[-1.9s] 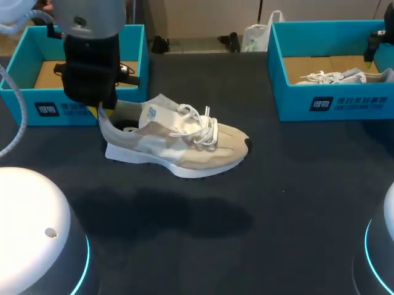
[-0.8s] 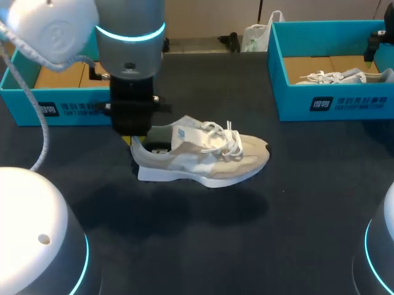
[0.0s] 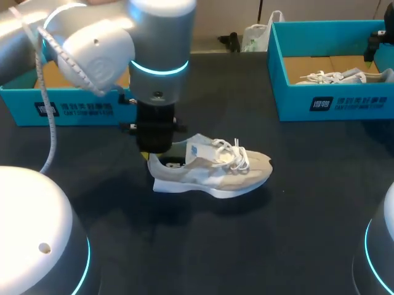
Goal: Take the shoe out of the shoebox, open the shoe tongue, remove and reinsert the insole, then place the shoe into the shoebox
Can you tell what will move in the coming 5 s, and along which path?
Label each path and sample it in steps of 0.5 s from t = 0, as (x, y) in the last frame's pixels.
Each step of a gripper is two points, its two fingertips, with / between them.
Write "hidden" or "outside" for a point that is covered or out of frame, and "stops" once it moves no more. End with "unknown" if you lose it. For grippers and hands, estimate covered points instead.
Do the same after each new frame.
beige and white sneaker: (209, 168) (209, 177) (207, 186) stops
black insole with white logo: (206, 170) (207, 179) (205, 187) stops
robot's left gripper: (152, 157)/(148, 157) (154, 167)/(151, 167) (155, 174)/(151, 174) (164, 176)/(142, 175) (170, 155)/(135, 162) (156, 140)/(124, 156) (134, 137)/(109, 158) (127, 138)/(103, 161) (121, 141)/(100, 165) (113, 143)/(96, 167) (103, 153)/(91, 177)

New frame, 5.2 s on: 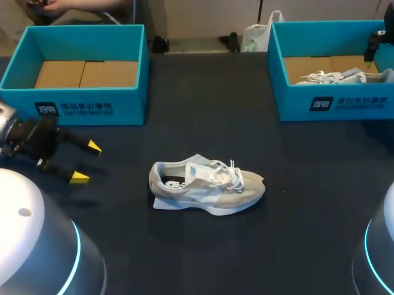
robot's left gripper: (99, 155)/(89, 179) (96, 158)/(87, 182) (96, 158)/(87, 182) (96, 158)/(87, 182) (99, 167)/(90, 192) (109, 173)/(102, 199) (124, 173)/(118, 199) (124, 172)/(118, 199) (139, 172)/(134, 198) (154, 173)/(149, 198) (165, 174)/(159, 200)

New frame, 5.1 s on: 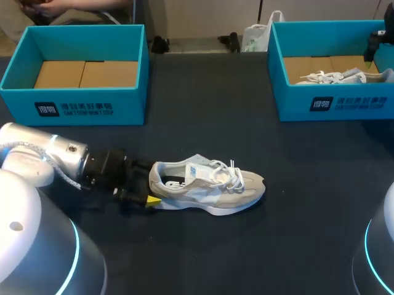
robot's left gripper: (166, 175)/(161, 201) (173, 177)/(169, 203) stops
robot's right gripper: (369, 68)/outside (369, 68)/outside (369, 68)/outside (369, 68)/outside (362, 67)/outside (328, 77)/(361, 78) (283, 97)/(317, 101) (256, 116)/(289, 122) (256, 116)/(289, 122) (244, 114)/(278, 119) (217, 123)/(252, 128)

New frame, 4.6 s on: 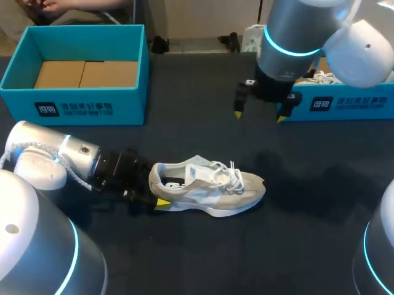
robot's right gripper: (239, 116)/(273, 119) (211, 126)/(247, 131) (189, 147)/(225, 150) (175, 164)/(211, 165) (177, 166)/(212, 163) (180, 174)/(214, 170) (180, 181)/(212, 174) (188, 186)/(219, 178) (200, 183)/(218, 177) (204, 175)/(219, 170) (215, 173)/(216, 173)

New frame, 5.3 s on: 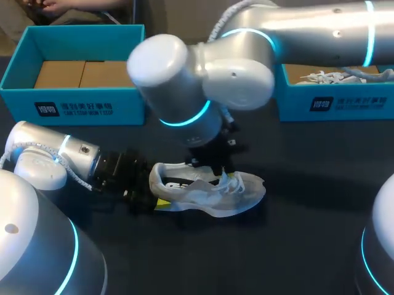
robot's right gripper: (228, 178)/(229, 178) (249, 178)/(250, 178) (249, 184)/(264, 184) (251, 181)/(271, 182) (246, 169)/(276, 169) (232, 147)/(268, 148) (200, 140)/(236, 131) (174, 154)/(203, 131) (179, 162)/(188, 142) (186, 159)/(186, 159) (186, 159)/(186, 159)

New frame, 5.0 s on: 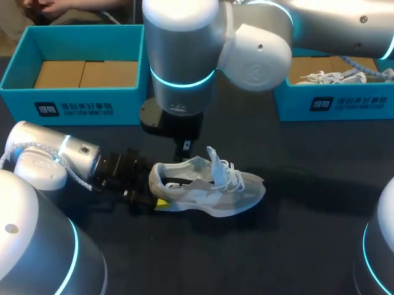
black insole with white logo: (204, 189) (204, 189) (204, 189) (204, 189) (204, 189) (204, 189) (204, 189) (204, 189) (203, 184) (202, 179) (199, 173)
robot's right gripper: (186, 159)/(186, 159) (186, 164)/(186, 164) (188, 173)/(188, 173) (195, 183)/(195, 183) (198, 184)/(198, 181) (192, 186)/(193, 179) (189, 192)/(190, 183) (190, 192)/(190, 191) (193, 180)/(193, 180) (199, 169)/(199, 169) (194, 160)/(194, 160)

